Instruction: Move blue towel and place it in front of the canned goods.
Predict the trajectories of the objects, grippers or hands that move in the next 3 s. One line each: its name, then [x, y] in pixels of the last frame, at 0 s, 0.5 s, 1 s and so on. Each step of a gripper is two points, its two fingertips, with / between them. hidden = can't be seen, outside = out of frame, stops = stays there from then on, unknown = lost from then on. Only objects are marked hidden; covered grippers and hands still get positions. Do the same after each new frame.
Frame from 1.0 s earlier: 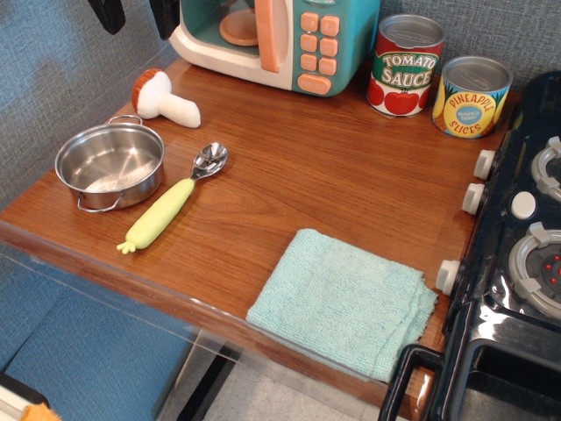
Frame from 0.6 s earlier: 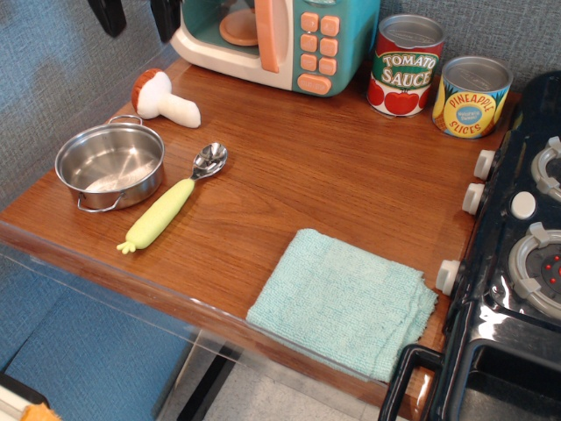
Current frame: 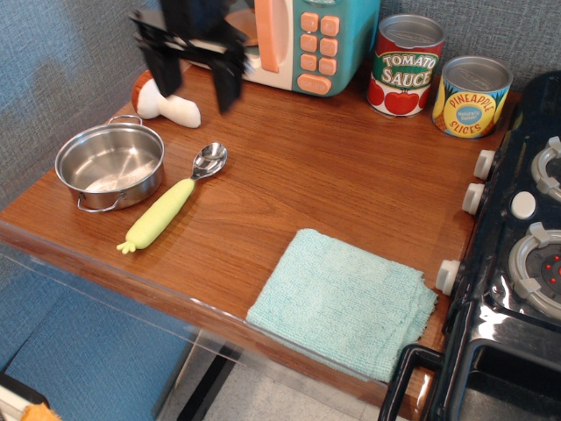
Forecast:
light blue towel: [340, 303] [340, 303] [340, 303] [342, 301] [345, 298] [353, 222] [354, 148]
black robot gripper: [167, 96]/[224, 112] [261, 197]/[321, 237] [305, 261]/[361, 317] [285, 273]/[343, 320] [266, 286]/[325, 323] [281, 212]/[340, 233] [290, 149]/[345, 159]

